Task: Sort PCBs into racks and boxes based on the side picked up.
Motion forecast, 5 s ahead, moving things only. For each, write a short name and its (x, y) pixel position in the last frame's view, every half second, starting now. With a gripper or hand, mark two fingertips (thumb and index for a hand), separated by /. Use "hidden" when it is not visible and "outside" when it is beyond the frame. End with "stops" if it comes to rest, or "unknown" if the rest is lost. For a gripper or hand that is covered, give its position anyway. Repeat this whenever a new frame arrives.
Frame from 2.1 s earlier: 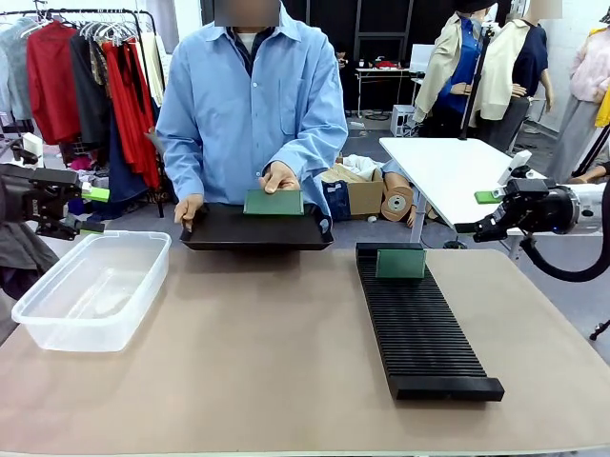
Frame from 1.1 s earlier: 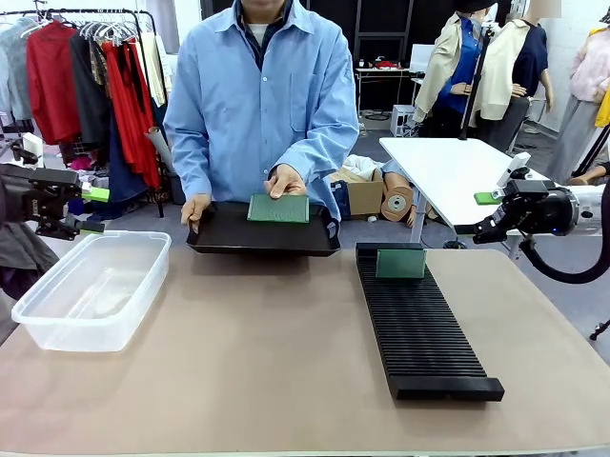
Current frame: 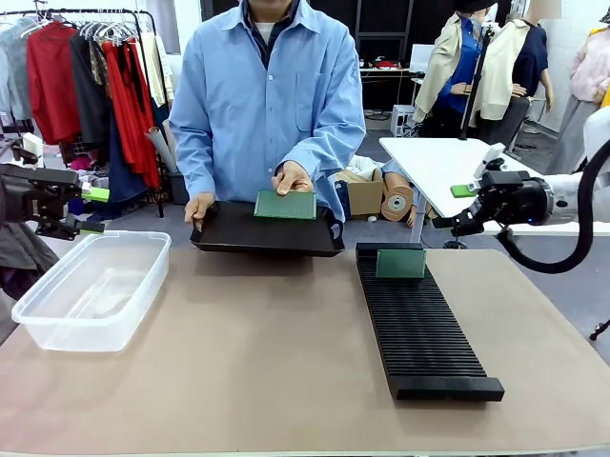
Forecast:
green circuit board: (285, 205) (291, 205) (294, 207) (297, 208) stops
hand on the right: (281, 193)/(275, 189) (286, 194)/(280, 190) (289, 195)/(283, 191) (292, 196)/(286, 192) stops
robot's right gripper: (432, 224)/(450, 192) (405, 223)/(417, 190) (377, 220)/(383, 188) (356, 218)/(358, 187) (339, 215)/(338, 185) (326, 213)/(324, 183) (321, 215)/(319, 186) (316, 211)/(314, 191) (313, 204)/(313, 199) stops

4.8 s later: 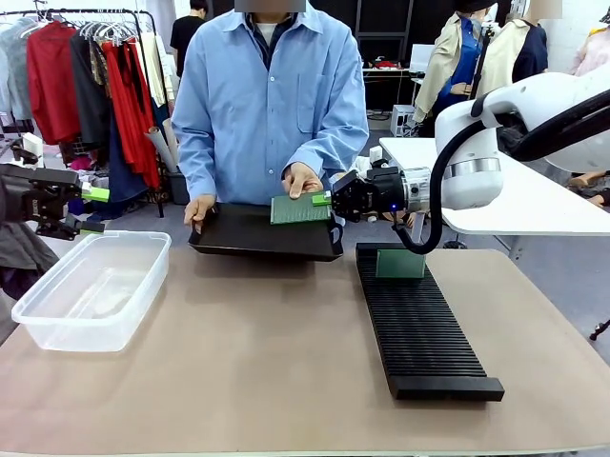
green circuit board: (300, 208) (301, 208) (301, 208) (301, 208) (301, 208) (301, 208) (307, 208) (332, 205) (374, 217) (402, 234) (411, 247)
hand on the right: (294, 197)/(287, 192) (294, 197)/(287, 193) (307, 199)/(306, 201) (327, 206)/(332, 217) (328, 217)/(329, 227) (328, 220)/(328, 231) (333, 221)/(331, 234) (344, 223)/(337, 236) (348, 223)/(340, 236) stops
robot's right gripper: (313, 203)/(313, 202) (314, 203)/(313, 203) (314, 204)/(314, 203) (314, 204)/(314, 203) (314, 204)/(314, 203) (314, 204)/(314, 203) (316, 203)/(315, 202) (341, 199)/(341, 199) (386, 213)/(386, 213) (418, 229)/(418, 228) (427, 249)/(427, 249)

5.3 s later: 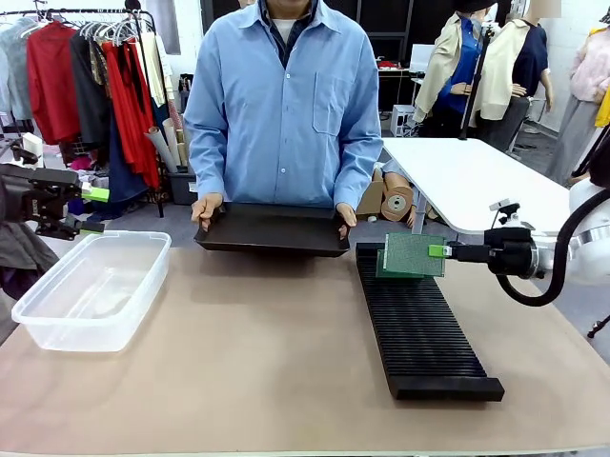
green circuit board: (415, 254) (417, 268) (417, 280) (415, 284) (414, 290) (413, 295) stops
robot's right gripper: (428, 251)/(428, 251) (430, 265)/(431, 265) (429, 276)/(430, 277) (427, 281)/(428, 281) (426, 288)/(426, 289) stops

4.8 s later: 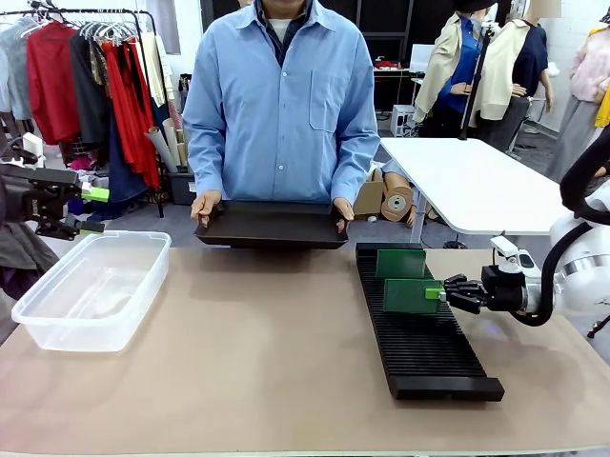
hand on the right: (350, 219)/(340, 230) (350, 219)/(340, 230) (350, 218)/(341, 229) (350, 217)/(341, 228) (348, 216)/(338, 228) (347, 216)/(338, 228) (347, 219)/(338, 230) (349, 222)/(339, 234) (351, 227)/(340, 238) (352, 231)/(341, 242) (353, 231)/(342, 243)
robot's right gripper: (425, 292)/(425, 292) (423, 291)/(423, 292) (420, 293)/(421, 293) (420, 294)/(421, 295) (421, 294)/(422, 296) (423, 291)/(428, 301) (428, 285)/(437, 301) stops

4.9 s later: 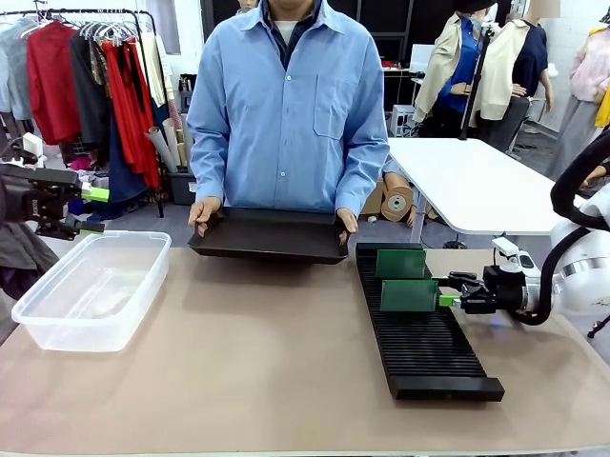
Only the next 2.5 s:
robot's right gripper: (430, 283)/(439, 299) (443, 256)/(454, 271) (462, 262)/(485, 266) (463, 255)/(491, 240) (466, 252)/(483, 228) (460, 252)/(475, 220)

